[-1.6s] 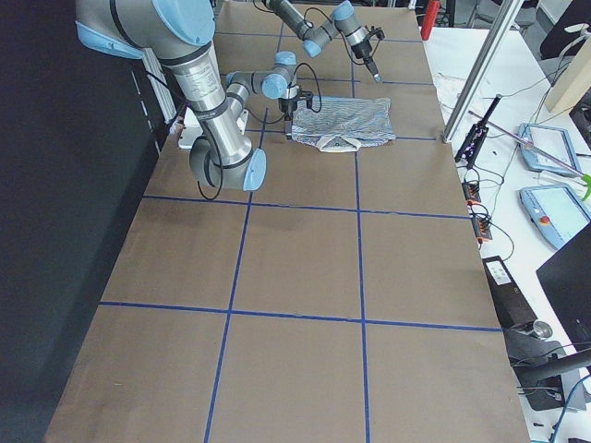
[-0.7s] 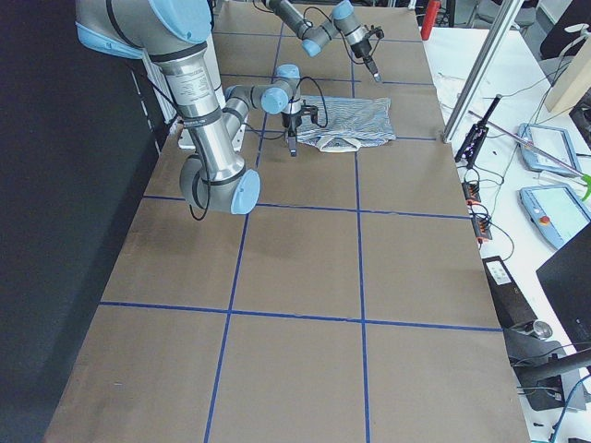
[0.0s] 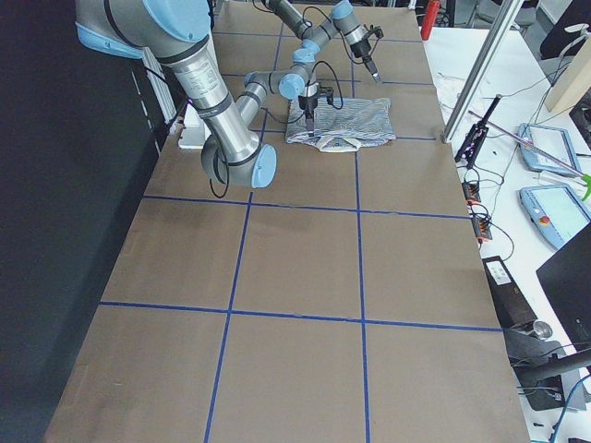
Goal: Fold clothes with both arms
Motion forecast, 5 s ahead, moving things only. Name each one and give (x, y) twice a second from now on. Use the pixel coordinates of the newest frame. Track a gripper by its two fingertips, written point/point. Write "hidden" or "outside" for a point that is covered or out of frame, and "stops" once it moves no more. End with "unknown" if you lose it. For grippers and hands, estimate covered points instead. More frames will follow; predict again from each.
robot's right gripper: (311, 125)/(311, 137) (312, 131)/(312, 143) (317, 143)/(318, 154) (321, 146)/(322, 158) (337, 128)/(339, 140) (348, 133)/(350, 145) (351, 141)/(353, 154) (342, 126)/(339, 139) (323, 119)/(313, 132) (309, 125)/(298, 137) (301, 128)/(289, 139)

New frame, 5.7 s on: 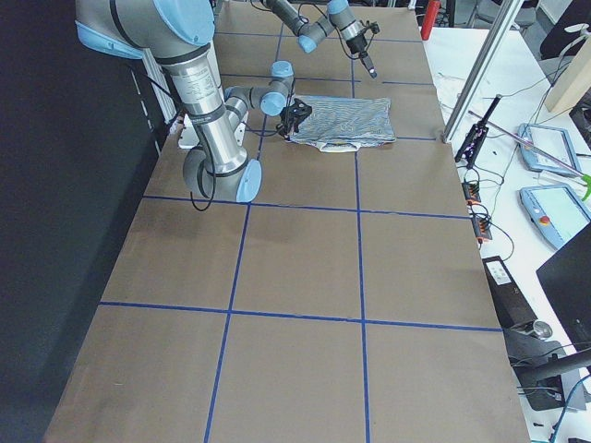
robot's left gripper: (373, 78)/(375, 80) (373, 78)/(375, 80) (368, 79)/(371, 80) (352, 79)/(355, 79) (320, 81)/(324, 81) (295, 97)/(300, 99) (287, 100)/(291, 104) (284, 102)/(287, 105) (283, 103)/(285, 106) (284, 104)/(284, 104) (281, 95)/(281, 96)
robot's right gripper: (296, 133)/(287, 141) (294, 136)/(293, 137) (296, 132)/(295, 132) (291, 134)/(290, 135) (288, 134)/(287, 135) (287, 134)/(286, 135) (286, 135)/(286, 135) (286, 134)/(286, 135) (286, 134)/(285, 134) (286, 134)/(285, 134) (277, 133)/(276, 134)

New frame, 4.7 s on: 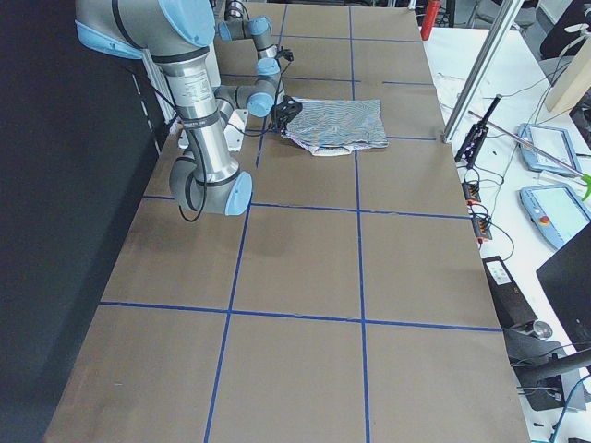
striped shirt: (334, 126) (326, 128) (323, 129) (331, 127) (336, 127) (340, 128) stops
robot's left gripper: (283, 102)/(283, 102) (278, 86)/(278, 86) (294, 77)/(294, 77) (330, 81)/(330, 81) (364, 94)/(364, 94) (386, 83)/(388, 86) (375, 76)/(376, 79) (365, 55)/(365, 58) (373, 7)/(371, 10) outside outside
robot's right gripper: (285, 134)/(285, 135) (270, 128)/(269, 128) (298, 116)/(298, 117) (343, 115)/(342, 116) (368, 130)/(367, 131) (395, 126)/(385, 138) (390, 142)/(380, 159) (390, 194)/(387, 215) (403, 242)/(406, 270) (387, 283)/(395, 316) (375, 290)/(382, 323)

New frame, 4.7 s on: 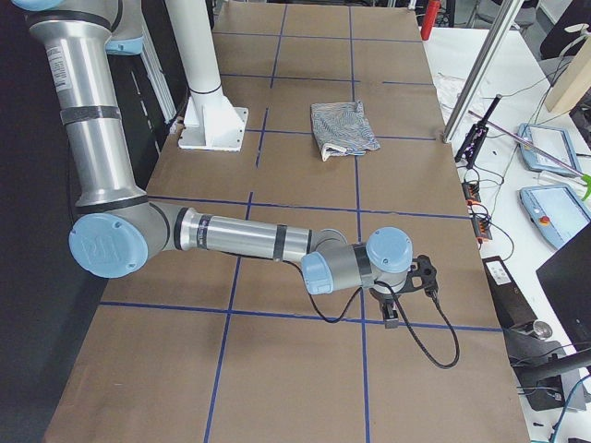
robot's left gripper: outside outside outside/(329, 6) (328, 2)/(325, 8) (332, 1)/(329, 8) (336, 1)/(331, 7) (339, 0)/(334, 7) stops
robot's right gripper: (380, 286)/(388, 319) (373, 291)/(379, 325) (363, 296)/(368, 329) (345, 286)/(354, 318) (332, 284)/(341, 316) stops

